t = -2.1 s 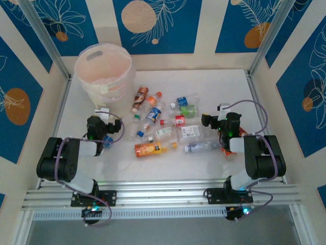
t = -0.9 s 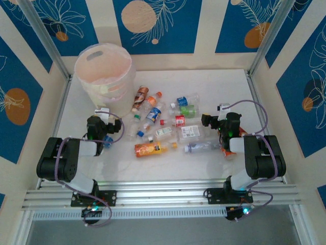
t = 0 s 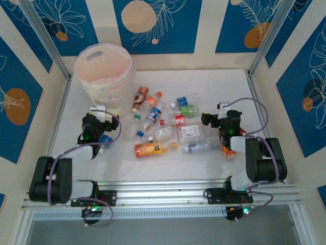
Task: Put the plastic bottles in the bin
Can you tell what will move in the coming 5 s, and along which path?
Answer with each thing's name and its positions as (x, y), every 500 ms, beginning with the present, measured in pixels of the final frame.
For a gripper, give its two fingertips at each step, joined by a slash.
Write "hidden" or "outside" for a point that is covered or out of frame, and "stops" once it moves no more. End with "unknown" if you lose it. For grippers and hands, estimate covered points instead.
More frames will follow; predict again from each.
clear water bottle with blue label and white cap: (106, 140) (106, 140) (106, 140) (106, 140) (106, 140) (106, 140) (106, 140) (105, 138) (103, 135) (99, 133) hidden
robot's left gripper: (97, 113)/(115, 115) (87, 122)/(106, 120) (90, 135)/(108, 131) (96, 138)/(116, 137) (96, 141)/(115, 139) (93, 144)/(111, 138) (94, 145)/(109, 139) (95, 145)/(110, 138) (97, 139)/(108, 133) (95, 137)/(106, 131) (84, 133)/(95, 126)
robot's right gripper: (205, 113)/(221, 112) (209, 108)/(226, 108) (212, 109)/(229, 112) (215, 109)/(232, 112) stops

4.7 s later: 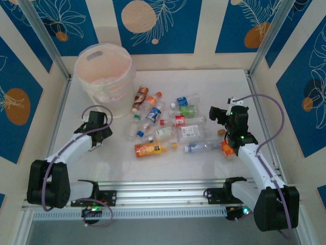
clear water bottle with blue label and white cap: (97, 133) hidden hidden (73, 88) (87, 58) (99, 52) (104, 58) hidden hidden hidden hidden
robot's left gripper: (94, 137)/(105, 131) (81, 132)/(93, 125) (75, 123)/(88, 116) (66, 96)/(81, 89) (83, 64)/(97, 59) (96, 57)/(110, 55) (98, 70)/(111, 68) (95, 72)/(112, 70) (90, 68)/(109, 65) (69, 62)/(92, 56) (91, 95)/(112, 92)

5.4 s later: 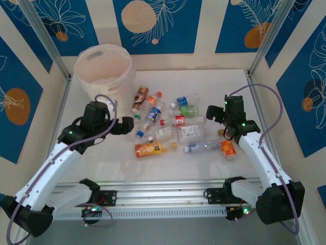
clear bottle with green neck band: (134, 127) (134, 127) (134, 127) (134, 127) (134, 127) (134, 127) (133, 126) (132, 124) (135, 103) (139, 77) (124, 63)
robot's left gripper: (112, 121)/(131, 121) (120, 129)/(136, 131) (124, 128)/(138, 130) (125, 125)/(138, 127) (123, 125)/(135, 126) (123, 126)/(137, 127) (124, 127)/(135, 129) (125, 126)/(134, 128) (129, 120)/(138, 122) (137, 85)/(146, 88) (112, 57)/(123, 58)

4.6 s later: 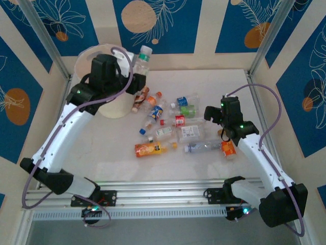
clear bottle with green neck band: (140, 72) (120, 61) (107, 56) (107, 65) hidden hidden hidden hidden hidden hidden hidden
robot's left gripper: (133, 74)/(143, 78) (109, 55)/(120, 57) (99, 60)/(109, 61) (101, 72)/(111, 74) (103, 80)/(113, 82) (103, 84)/(117, 87) (97, 76)/(115, 78) (84, 65)/(106, 65) (111, 95)/(130, 100) (133, 113)/(150, 119) (142, 117)/(157, 122)
robot's right gripper: (210, 110)/(230, 114) (209, 111)/(229, 114) (208, 112)/(228, 116) (208, 113)/(227, 116) (207, 114)/(226, 118) (207, 114)/(226, 118) (207, 114)/(226, 118) (207, 114)/(226, 118) (207, 114)/(226, 118) (207, 115)/(226, 120) (209, 116)/(228, 121)

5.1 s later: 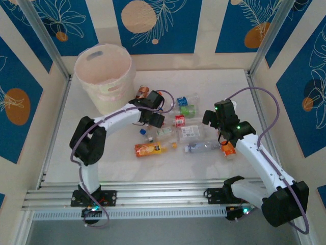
Pepsi bottle with blue cap: (154, 115) (154, 115) (154, 115) (155, 115) (155, 111) (154, 91) (153, 70) (122, 44) (104, 47) (102, 57) (106, 69)
robot's left gripper: (144, 116)/(158, 121) (147, 110)/(159, 115) (149, 113)/(160, 117) (150, 114)/(159, 118) (151, 115)/(158, 118) (152, 101)/(160, 104) (149, 74)/(158, 78) (118, 43)/(128, 46) (96, 45)/(106, 47) (95, 61)/(104, 64) (99, 70)/(108, 73)

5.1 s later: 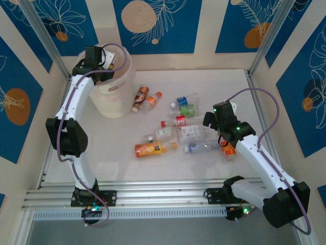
Pepsi bottle with blue cap: (106, 71) (109, 76) (110, 79) (112, 82) hidden hidden hidden (112, 83) stops
robot's left gripper: (100, 71)/(109, 75) (102, 76)/(111, 80) (100, 77)/(112, 84) (92, 66)/(110, 74) (82, 56)/(104, 60) (117, 64)/(138, 71) (141, 80)/(159, 88) (148, 91)/(163, 98) (151, 92)/(165, 100) (149, 97)/(161, 104) (146, 98)/(157, 103)

